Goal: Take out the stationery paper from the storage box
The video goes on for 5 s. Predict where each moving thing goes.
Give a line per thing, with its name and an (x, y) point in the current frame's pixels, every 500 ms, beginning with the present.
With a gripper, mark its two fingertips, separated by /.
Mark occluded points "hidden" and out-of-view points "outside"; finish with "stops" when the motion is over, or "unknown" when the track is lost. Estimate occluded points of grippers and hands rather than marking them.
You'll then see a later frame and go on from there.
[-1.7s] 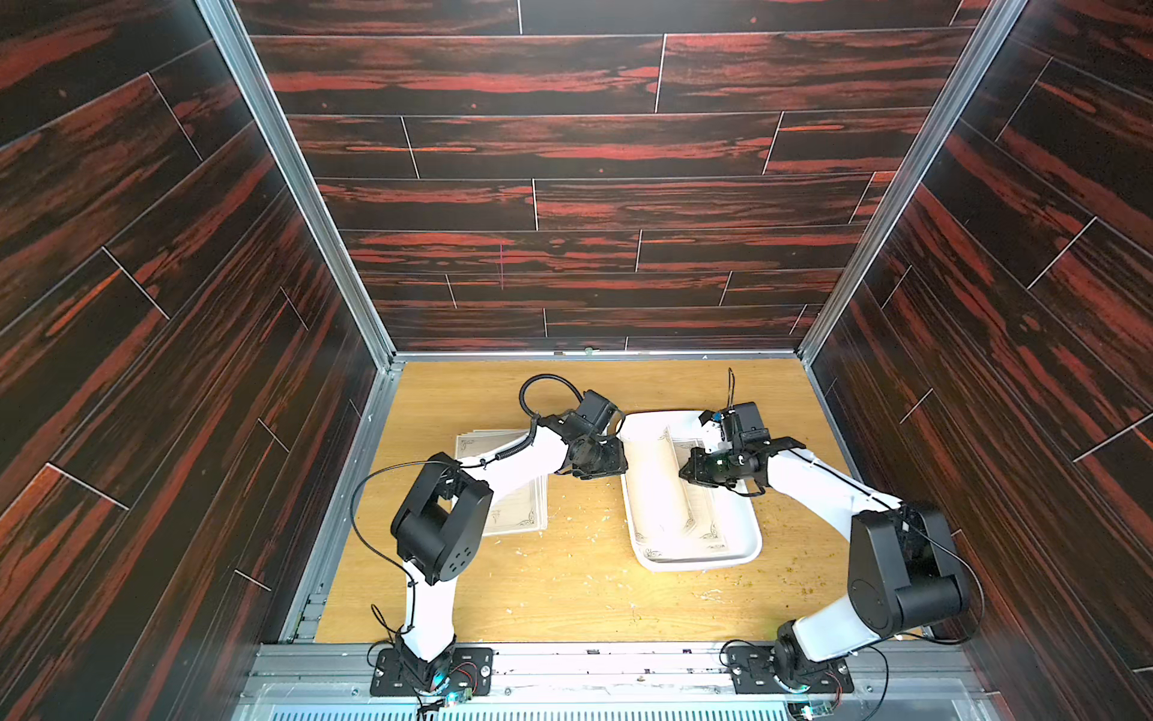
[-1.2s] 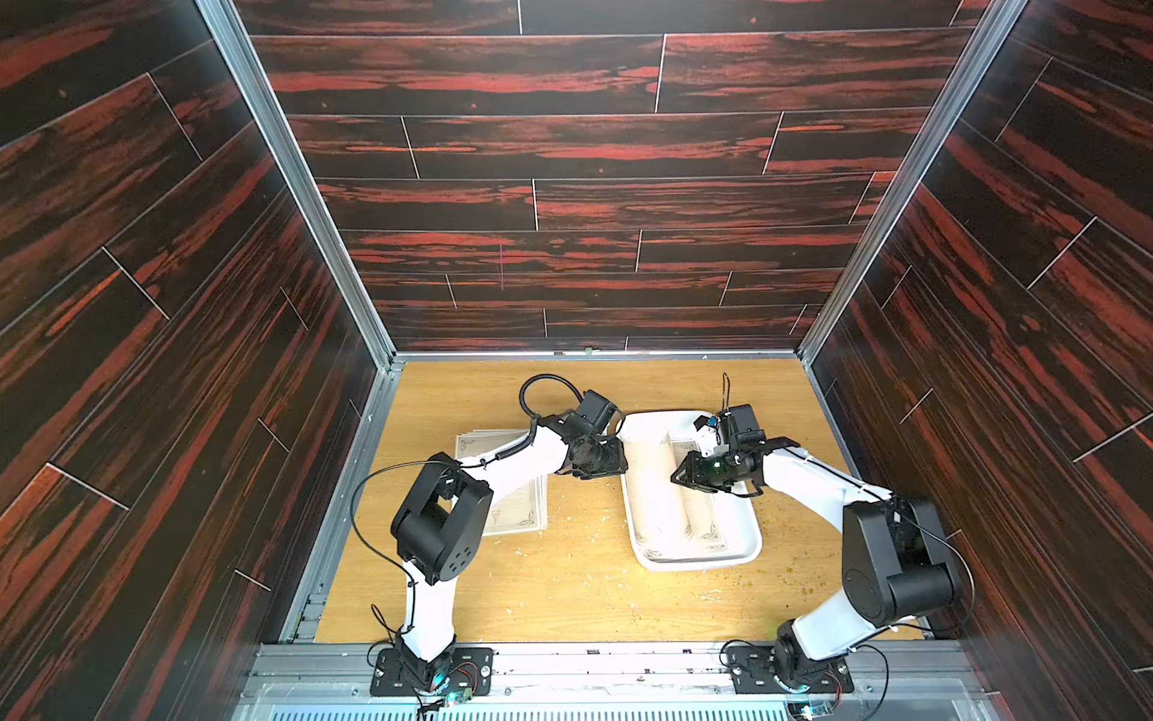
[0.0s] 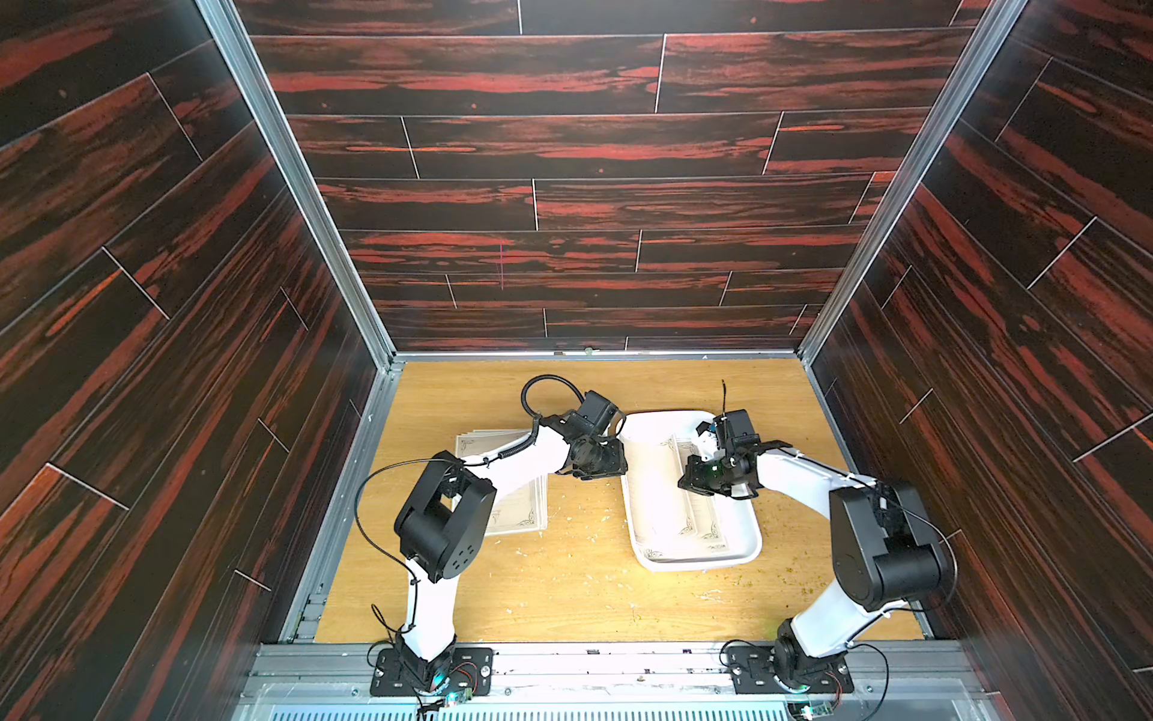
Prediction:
cream stationery sheet: (661, 490) (679, 463) (694, 430) (691, 385) (656, 406) (624, 428) (604, 421) (582, 407) (560, 399) (541, 413) (522, 427)
robot's left gripper: (606, 469)/(626, 465) (600, 441)/(622, 440) (569, 422)/(592, 426) (555, 416)/(578, 427) (572, 412)/(602, 444) (574, 425)/(588, 457) (575, 454)/(575, 455) (561, 439)/(561, 439) (525, 425)/(525, 425) (517, 421)/(518, 421) (497, 420)/(497, 420)
robot's right gripper: (680, 482)/(680, 482) (702, 455)/(702, 455) (705, 425)/(705, 425) (731, 398)/(731, 398) (721, 424)/(721, 424) (705, 439)/(705, 439) (689, 432)/(689, 432) (687, 432)/(694, 398) (690, 400)/(703, 371) (684, 385)/(700, 363) (676, 381)/(694, 362)

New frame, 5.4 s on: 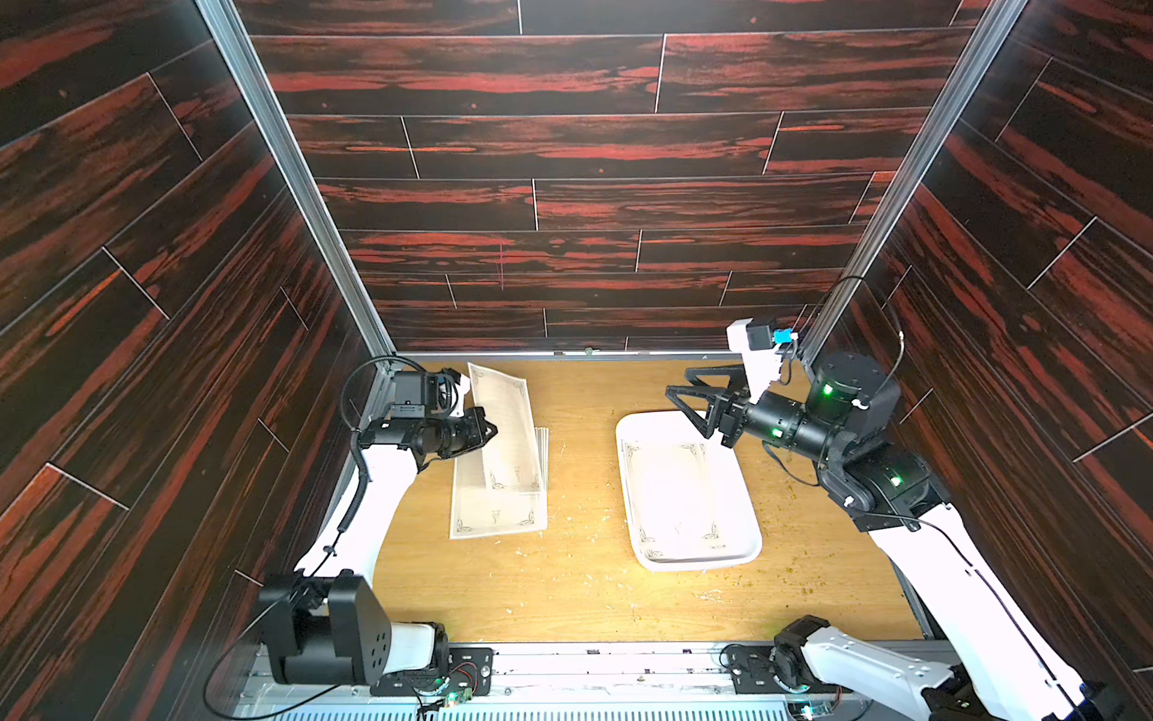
cream stationery sheet: (506, 438) (505, 452) (503, 465) (501, 474) (497, 478) (494, 483) stops
robot's left gripper: (495, 428)/(495, 428) (498, 438)/(498, 438) (486, 455)/(486, 455) (480, 465)/(480, 465) (474, 468)/(474, 468) (460, 476)/(467, 472) (439, 476)/(455, 469) (415, 468)/(437, 460) (377, 448)/(403, 439) (374, 422)/(403, 415) (443, 389)/(472, 389)
robot's right gripper: (669, 389)/(687, 373) (665, 397)/(682, 382) (661, 406)/(677, 391) (658, 407)/(674, 394) (658, 409)/(674, 396) (653, 408)/(670, 396) (658, 409)/(675, 398) (660, 407)/(679, 397) (663, 402)/(683, 393) (670, 394)/(693, 387) (697, 389)/(726, 384)

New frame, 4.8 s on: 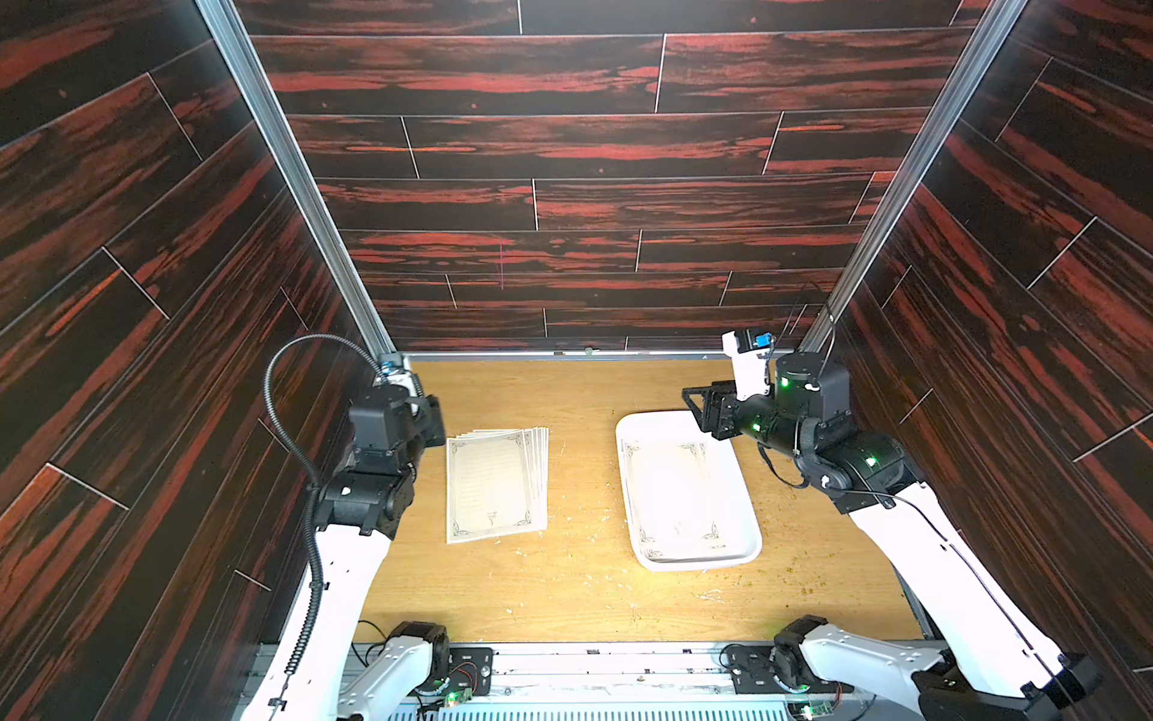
robot's left gripper: (399, 402)/(430, 398) (502, 394)/(529, 401) (567, 425)/(591, 432) (586, 458)/(609, 458) (594, 476)/(616, 474) (603, 474)/(623, 472) stops
robot's right gripper: (684, 391)/(711, 386) (726, 385)/(757, 384) (737, 413)/(762, 416) (712, 455)/(732, 460) (698, 470)/(717, 475) (700, 478)/(721, 483) (696, 480)/(717, 484) (693, 481)/(714, 485) (689, 467)/(699, 469) (681, 479)/(691, 481) (675, 480)/(676, 480)

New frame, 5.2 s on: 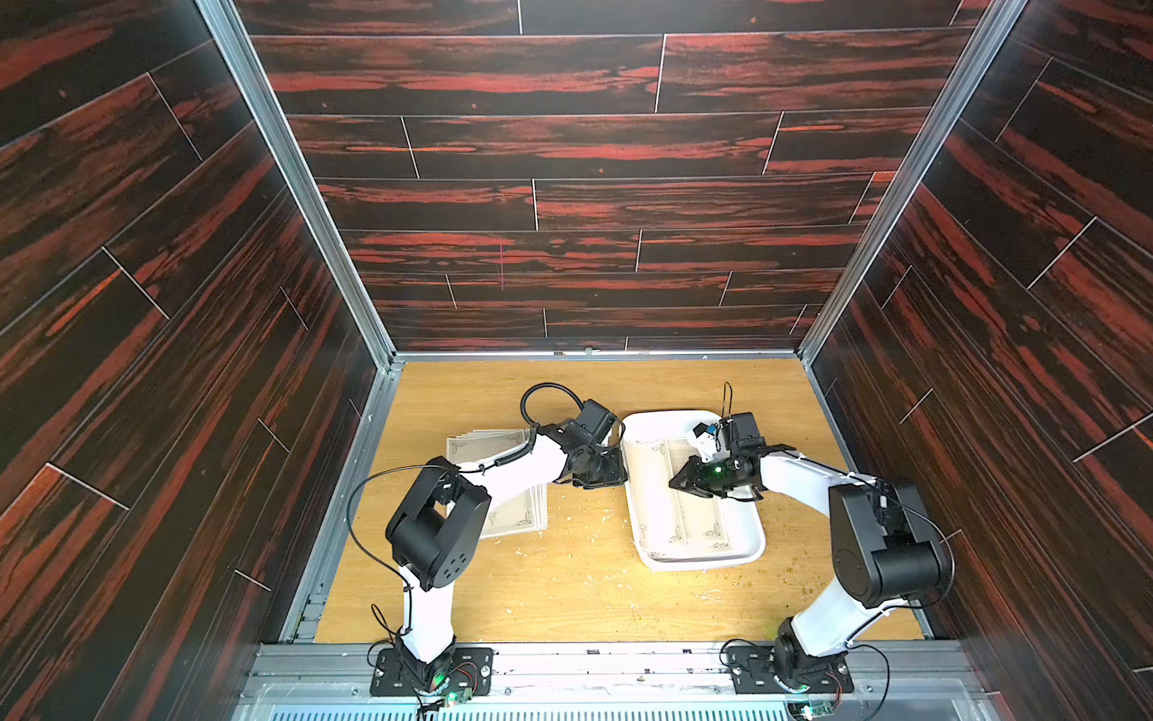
cream stationery sheet: (661, 494) (661, 494) (671, 487) (685, 483) (686, 497) (684, 497) stops
robot's left gripper: (610, 478)/(626, 476) (610, 477)/(627, 475) (601, 474)/(620, 472) (567, 434)/(587, 432) (553, 402)/(576, 405) (576, 416)/(598, 414) (608, 465)/(629, 461) (613, 472)/(633, 466) stops
robot's right gripper: (671, 482)/(674, 484) (667, 487)/(671, 489) (682, 478)/(682, 478) (690, 438)/(690, 438) (705, 386)/(706, 386) (704, 457)/(727, 455) (697, 479)/(721, 481) (693, 482)/(721, 484) (692, 479)/(716, 482) (688, 477)/(711, 482) (691, 497)/(716, 503)

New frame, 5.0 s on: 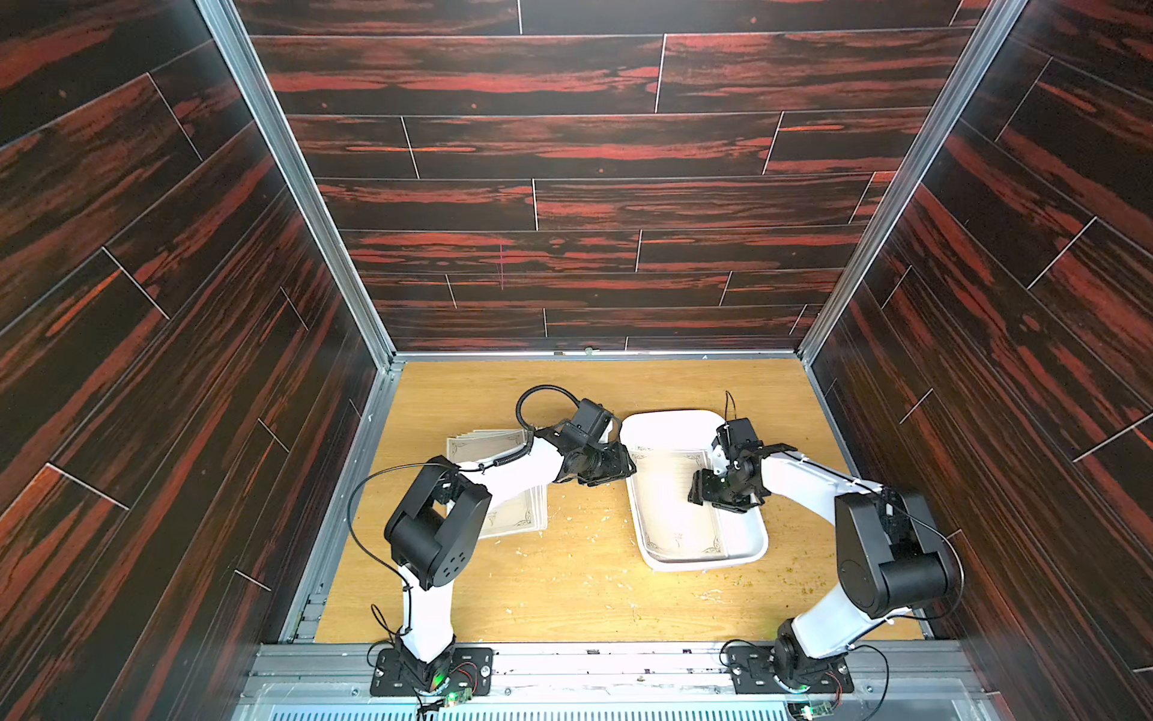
cream stationery sheet: (676, 497) (677, 499) (677, 499) (678, 499) (678, 499) (671, 497) (666, 496) (664, 495) (665, 494) (672, 462) (681, 410)
robot's left gripper: (615, 472)/(634, 467) (615, 472)/(635, 467) (615, 472)/(635, 467) (615, 472)/(635, 467) (615, 473)/(634, 467) (615, 473)/(634, 467) (613, 476)/(633, 470) (613, 477)/(630, 472) (613, 477)/(630, 472) (612, 463)/(634, 459) (595, 400)/(617, 404)
robot's right gripper: (691, 497)/(716, 503) (692, 501)/(721, 507) (695, 500)/(723, 506) (696, 501)/(728, 507) (695, 497)/(725, 503) (687, 493)/(707, 498) (682, 500)/(695, 505) (681, 498)/(687, 502) (677, 495)/(684, 500) (695, 469)/(695, 469) (706, 408)/(706, 408)

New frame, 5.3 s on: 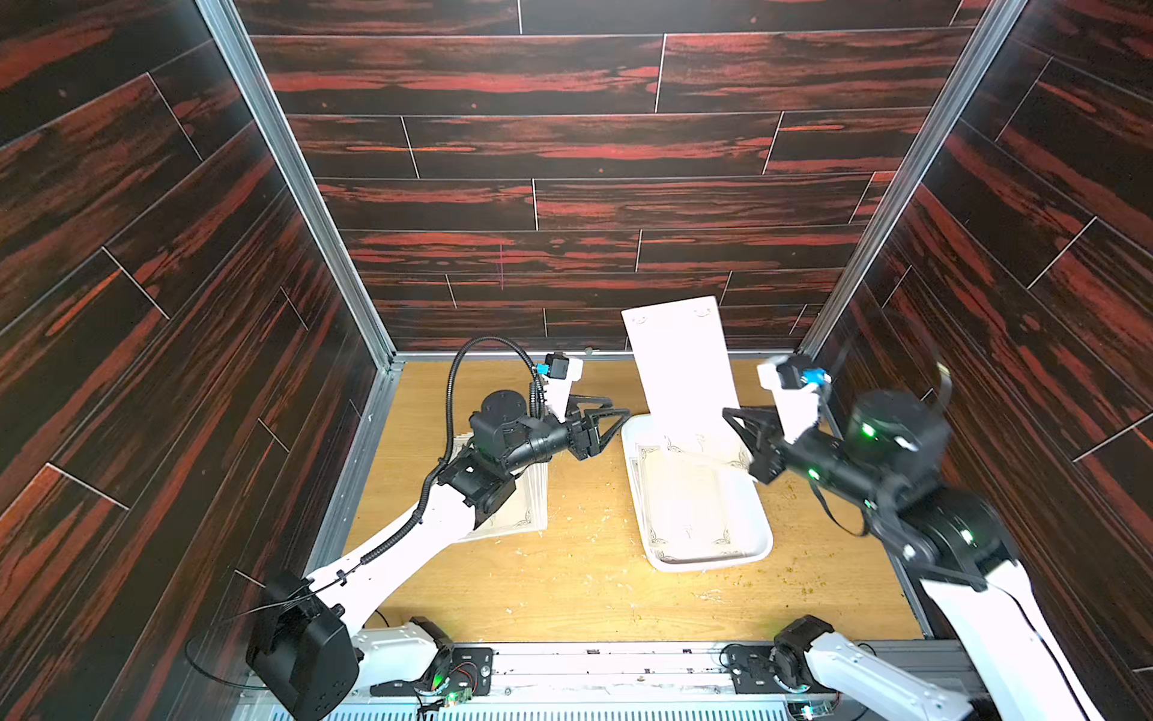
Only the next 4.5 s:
cream stationery sheet: (686, 379) (672, 384) (686, 377) (654, 395) (623, 391) (566, 416) (528, 445) (515, 451) stops
robot's left gripper: (610, 400)/(627, 410) (630, 396)/(635, 413) (609, 397)/(618, 420) (619, 417)/(619, 422) (587, 416)/(587, 416) (537, 428)/(537, 428) (516, 449)/(516, 449) (506, 451)/(507, 451) (493, 453)/(493, 453) (494, 453)/(494, 453)
robot's right gripper: (723, 409)/(723, 409) (718, 425)/(718, 425) (733, 430)/(733, 430) (718, 426)/(718, 426) (687, 419)/(701, 399) (677, 398)/(696, 383) (672, 402)/(691, 387) (663, 406)/(681, 392) (647, 415)/(664, 404) (638, 420)/(654, 409)

